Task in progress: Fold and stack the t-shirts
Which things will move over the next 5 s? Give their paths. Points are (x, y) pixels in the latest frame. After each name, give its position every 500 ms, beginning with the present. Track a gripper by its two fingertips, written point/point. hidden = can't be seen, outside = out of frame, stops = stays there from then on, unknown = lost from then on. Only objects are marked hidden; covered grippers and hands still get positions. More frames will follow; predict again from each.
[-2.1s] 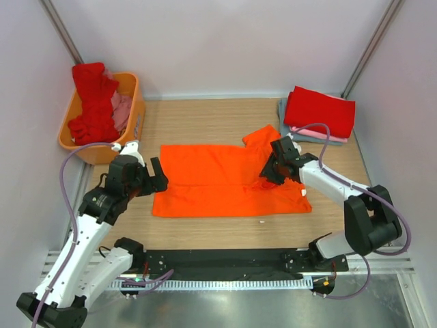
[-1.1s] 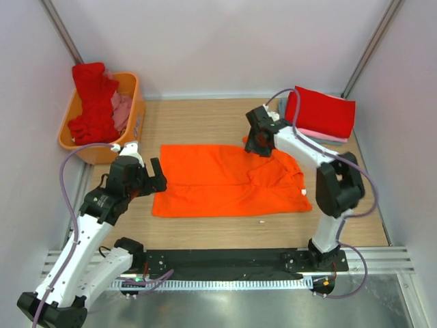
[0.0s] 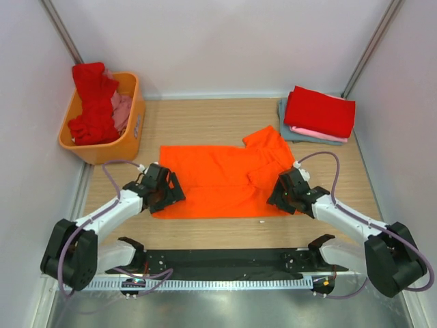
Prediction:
robot's left gripper: (166, 208)/(184, 198) (153, 180)/(176, 171) (145, 188)/(169, 184) (145, 188)/(169, 183) (145, 188)/(169, 184) (145, 185)/(170, 181) (153, 158)/(173, 150) (153, 156)/(169, 149) (157, 158)/(169, 152) (161, 155)/(164, 154) (162, 155)/(162, 155)
robot's right gripper: (268, 202)/(279, 207) (266, 169)/(281, 174) (264, 120)/(277, 124) (261, 127)/(273, 130) (263, 130)/(270, 131) (268, 133)/(268, 133) (270, 129)/(270, 129) (269, 140)/(269, 140) stops

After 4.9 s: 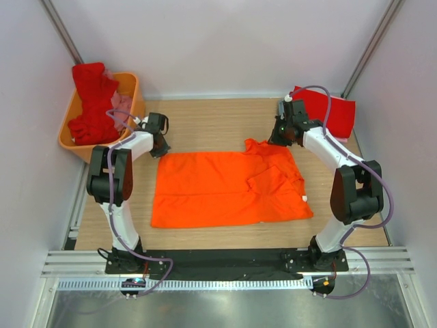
orange t-shirt: (232, 188) (231, 187) (231, 190) (231, 193) (232, 196) (232, 199) (232, 199) (232, 199) (223, 189) (222, 180) (223, 182)
robot's left gripper: (163, 155)/(163, 155) (160, 151)/(160, 151) (158, 159)/(158, 159) (155, 164)/(155, 164) (156, 171)/(156, 171) (154, 179)/(156, 179) (138, 179)/(155, 170) (166, 189)/(180, 184) (173, 202)/(187, 198) (209, 231)/(226, 230) (216, 214)/(237, 214)
robot's right gripper: (270, 142)/(270, 142) (272, 138)/(272, 138) (280, 148)/(280, 148) (291, 156)/(291, 156) (295, 167)/(295, 167) (299, 178)/(299, 178) (289, 175)/(308, 187) (270, 185)/(287, 193) (250, 149)/(266, 156) (214, 124)/(229, 127) (216, 112)/(234, 112)

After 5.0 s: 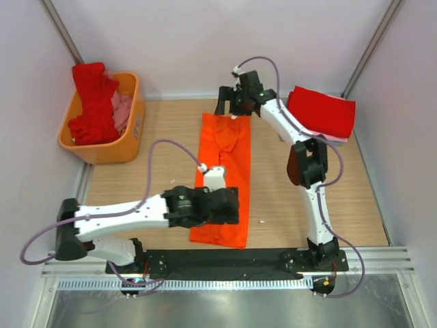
orange t-shirt: (223, 182) (223, 182) (223, 182) (223, 182) (223, 182) (223, 182) (223, 178) (222, 171) (221, 162) (222, 160) (223, 156)
robot's left gripper: (215, 213)/(237, 213) (174, 217)/(191, 215) (176, 231)/(193, 228) (179, 234)/(194, 231) (182, 235)/(194, 233) (191, 237)/(198, 235) (196, 239)/(196, 239) (197, 231)/(197, 231) (193, 198)/(193, 198) (198, 173)/(198, 173) (199, 156)/(199, 156)
robot's right gripper: (216, 112)/(234, 112) (250, 182)/(268, 186) (242, 235)/(259, 238) (237, 243)/(247, 245) (243, 246)/(244, 246) (246, 245)/(246, 245) (248, 244)/(248, 244) (244, 232)/(244, 232) (249, 190)/(250, 190) (248, 169)/(249, 170) (247, 155)/(248, 155)

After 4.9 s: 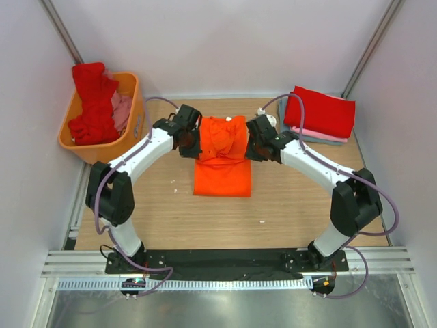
robot's left gripper: (199, 157)/(199, 157) (195, 152)/(205, 151) (185, 137)/(200, 135) (206, 161)/(211, 160) (206, 143)/(213, 143) (186, 151)/(200, 149) (184, 195)/(198, 190) (193, 193)/(202, 188) (198, 194)/(205, 191) (199, 193)/(207, 189) (203, 190)/(203, 190)
robot's right gripper: (248, 156)/(248, 156) (244, 149)/(250, 150) (245, 127)/(259, 131) (241, 155)/(245, 155) (243, 158)/(247, 158) (243, 161)/(259, 164) (249, 189)/(262, 193) (248, 191)/(257, 194) (249, 191)/(255, 193) (248, 190)/(254, 193) (249, 191)/(251, 191)

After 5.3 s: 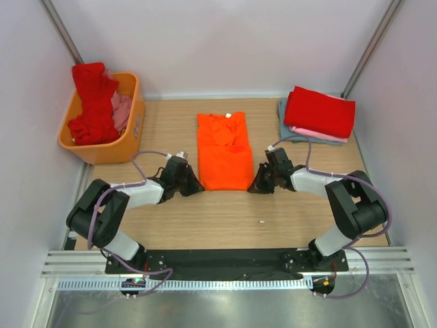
orange t-shirt: (223, 152) (222, 160) (224, 176) (224, 177) (225, 168) (225, 158) (225, 158) (224, 159) (219, 165) (212, 172) (208, 176)
robot's left gripper: (204, 189)/(204, 189) (202, 198)/(202, 198) (201, 215)/(201, 215) (198, 192)/(198, 192) (197, 166)/(197, 166) (187, 138)/(201, 131) (184, 154)/(197, 146) (198, 177)/(211, 172) (199, 187)/(199, 187) (171, 200)/(191, 196) (183, 185)/(183, 185)
robot's right gripper: (249, 191)/(249, 191) (252, 192)/(252, 192) (255, 208)/(255, 208) (256, 182)/(256, 182) (259, 162)/(259, 162) (247, 117)/(265, 124) (244, 140)/(262, 146) (247, 160)/(263, 166) (251, 172)/(268, 179) (242, 163)/(256, 172) (231, 166)/(245, 173)

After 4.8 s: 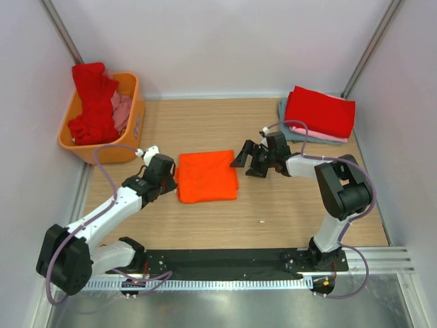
orange t-shirt: (208, 176) (208, 176) (204, 179) (201, 181) (201, 181) (200, 180) (199, 182) (206, 169) (236, 146) (265, 122) (283, 105)
robot's left gripper: (171, 184)/(174, 183) (186, 186)/(186, 186) (175, 199)/(188, 192) (163, 179)/(180, 169) (169, 177)/(184, 169) (179, 168)/(187, 162) (180, 167)/(191, 159) (162, 170)/(181, 161) (149, 186)/(169, 179) (152, 188)/(173, 181) (153, 188)/(173, 181)
robot's right gripper: (232, 166)/(246, 173) (231, 166)/(245, 173) (231, 166)/(245, 173) (231, 165)/(246, 172) (222, 163)/(238, 168) (213, 169)/(223, 173) (220, 182)/(220, 182) (220, 158)/(220, 158) (243, 135)/(244, 135) (269, 107)/(270, 107) (288, 90)/(289, 90)

